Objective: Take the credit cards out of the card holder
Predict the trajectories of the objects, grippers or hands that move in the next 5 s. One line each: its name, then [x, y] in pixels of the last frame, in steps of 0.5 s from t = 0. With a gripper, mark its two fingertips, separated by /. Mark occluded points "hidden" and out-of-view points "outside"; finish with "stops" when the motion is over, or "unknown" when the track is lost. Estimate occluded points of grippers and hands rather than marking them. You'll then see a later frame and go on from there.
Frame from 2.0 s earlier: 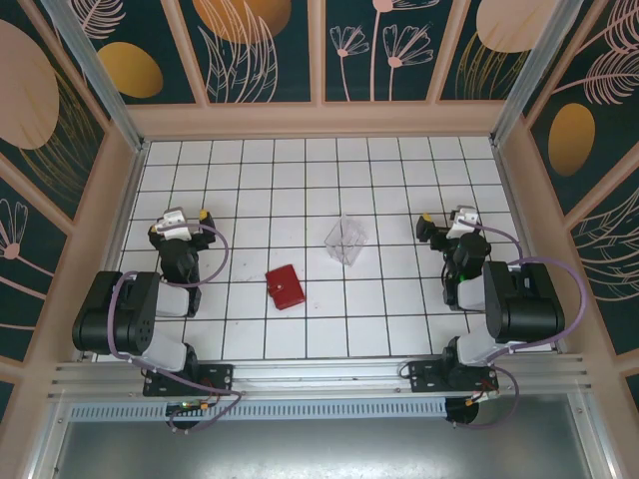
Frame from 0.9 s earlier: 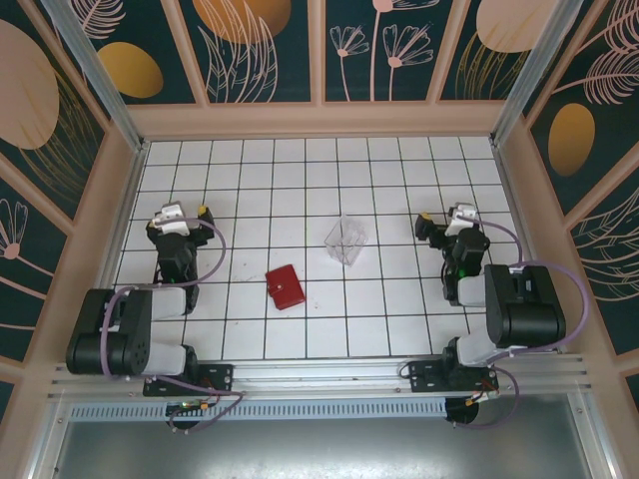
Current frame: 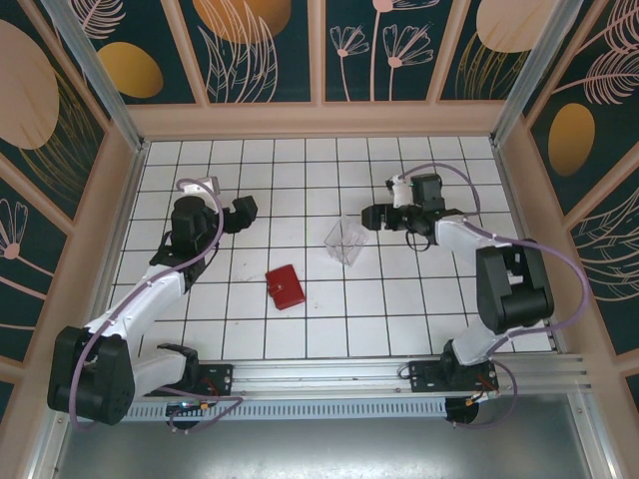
clear acrylic card stand: [345, 241] [337, 246] [328, 251] [326, 252] [326, 252] [326, 252] [326, 252] [330, 249] [338, 241] [343, 235] [346, 234]
robot's left gripper: [221, 203]/[250, 198] [224, 208]/[253, 203] [233, 209]/[260, 204] [244, 218]/[270, 214] [244, 218]/[270, 214] [253, 225]/[276, 222] [297, 270]/[312, 266] [307, 263]/[318, 259] [318, 240]/[328, 237] [324, 220]/[335, 217] [299, 211]/[312, 207]
robot's right gripper: [363, 216]/[384, 214] [345, 230]/[363, 228] [333, 246]/[351, 242] [341, 242]/[353, 239] [340, 236]/[348, 234] [339, 239]/[347, 236] [334, 243]/[342, 240] [336, 241]/[344, 239] [339, 239]/[347, 237] [359, 225]/[370, 226] [361, 226]/[372, 228]

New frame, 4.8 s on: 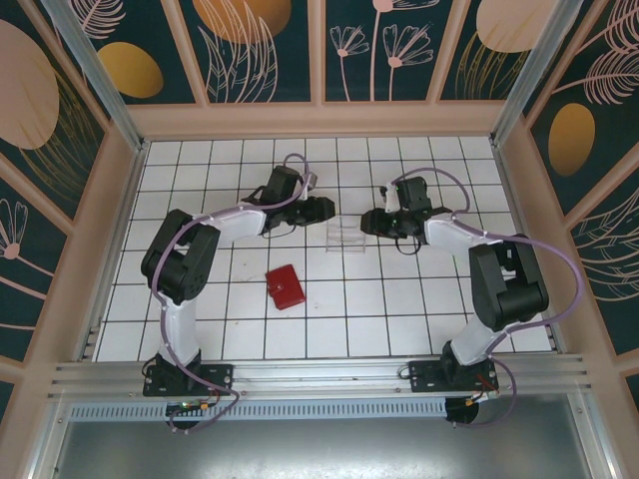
red card holder: [286, 286] [286, 286] [286, 286] [286, 286] [290, 290] [313, 305] [322, 305] [330, 303] [334, 292] stops
robot's left gripper: [323, 215]/[334, 212] [274, 212]/[289, 209] [254, 270]/[268, 265] [262, 280]/[274, 274] [274, 284]/[284, 280] [302, 293]/[312, 290] [314, 297]/[322, 295] [319, 291]/[326, 288] [322, 259]/[333, 263] [322, 271]/[326, 282] [331, 276]/[333, 292]
robot's right gripper: [363, 225]/[374, 226] [346, 224]/[359, 223] [300, 258]/[312, 254] [292, 285]/[305, 283] [297, 292]/[308, 292] [328, 305]/[340, 307] [339, 300]/[349, 302] [340, 280]/[346, 282] [345, 276]/[355, 278] stops

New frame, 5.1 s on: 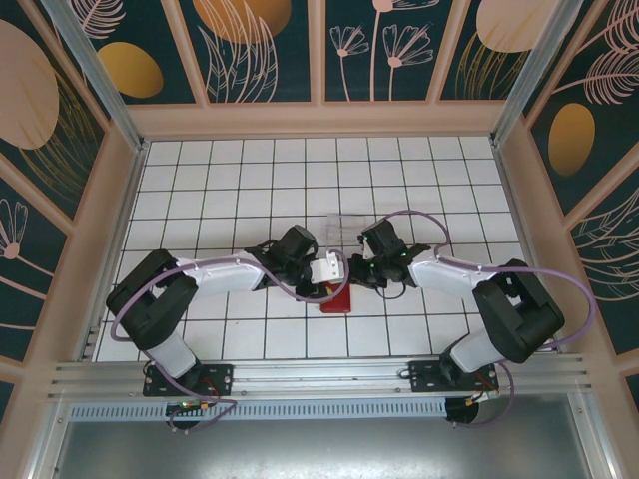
robot's left gripper: [330, 279]/[332, 294] [331, 282]/[332, 295] [331, 286]/[331, 293] [326, 283]/[327, 286] [315, 275]/[320, 283] [319, 255]/[333, 259] [310, 281]/[323, 283] [309, 290]/[312, 290] [309, 294]/[310, 294] [304, 298]/[304, 298] [302, 300]/[303, 300]
robot's right gripper: [343, 277]/[353, 279] [340, 275]/[350, 278] [340, 276]/[345, 278] [340, 275]/[343, 276] [341, 276]/[345, 277] [344, 278]/[354, 280] [348, 277]/[358, 281] [347, 275]/[357, 277] [322, 274]/[342, 276] [312, 284]/[346, 280] [310, 288]/[344, 282]

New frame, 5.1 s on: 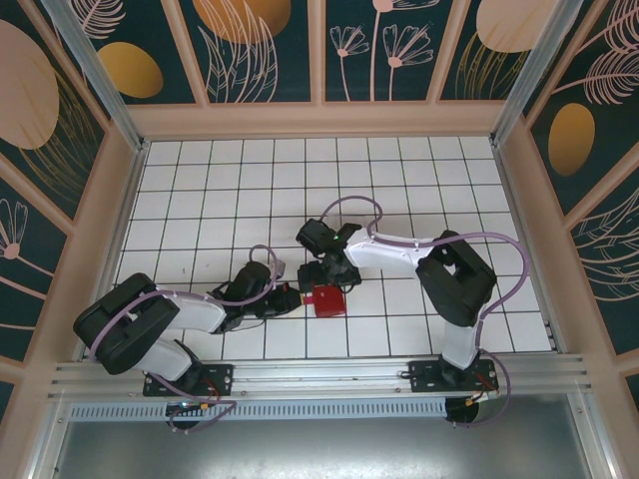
robot's left gripper: [302, 300]/[303, 300] [303, 300]/[304, 300] [303, 301]/[303, 300] [302, 301]/[302, 301] [297, 296]/[298, 296] [291, 295]/[292, 295] [293, 297]/[293, 297] [296, 296]/[296, 296] [294, 297]/[296, 296] [292, 277]/[300, 276] [309, 280]/[315, 279]
robot's right gripper: [310, 288]/[344, 282] [314, 293]/[347, 287] [317, 293]/[351, 286] [320, 288]/[354, 281] [331, 280]/[365, 275] [351, 284]/[383, 281] [361, 289]/[384, 290] [349, 274]/[373, 273] [333, 274]/[349, 274] [345, 295]/[353, 296] [345, 294]/[351, 295]

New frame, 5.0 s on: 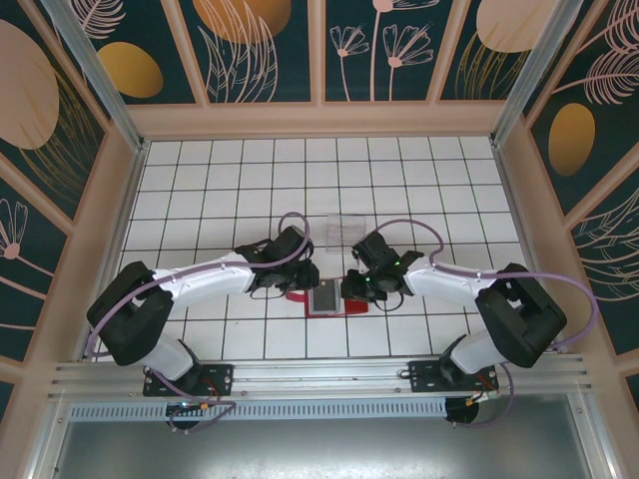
robot's right gripper: [345, 294]/[351, 295] [338, 287]/[344, 288] [335, 290]/[341, 292] [335, 294]/[338, 295] [334, 294]/[337, 295] [335, 294]/[337, 295] [335, 295]/[337, 296] [336, 295]/[337, 296] [343, 294]/[344, 295] stops

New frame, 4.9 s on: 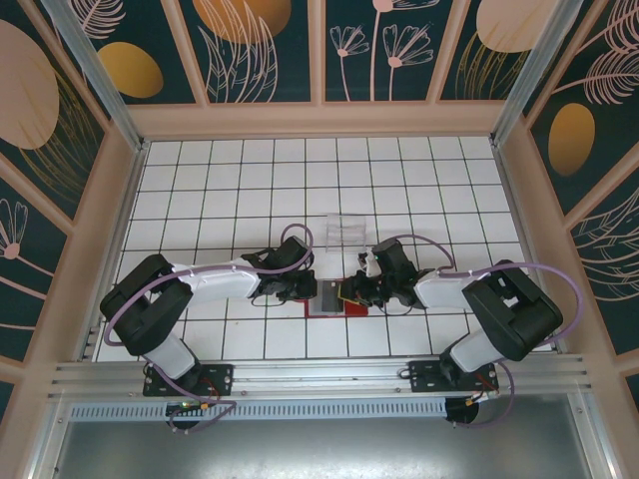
black credit card: [332, 296] [332, 295] [342, 292] [355, 266] [363, 228] [358, 212] [353, 199] [349, 209] [348, 217] [346, 219] [345, 213]
robot's right gripper: [339, 294]/[343, 296] [342, 294]/[343, 294] [351, 291]/[352, 291] [361, 266]/[362, 266] [370, 228]/[370, 228] [367, 214]/[367, 213] [363, 202]/[363, 201] [356, 206]/[356, 206] [353, 216]/[353, 216] [348, 216]/[348, 215] [348, 208]/[348, 208]

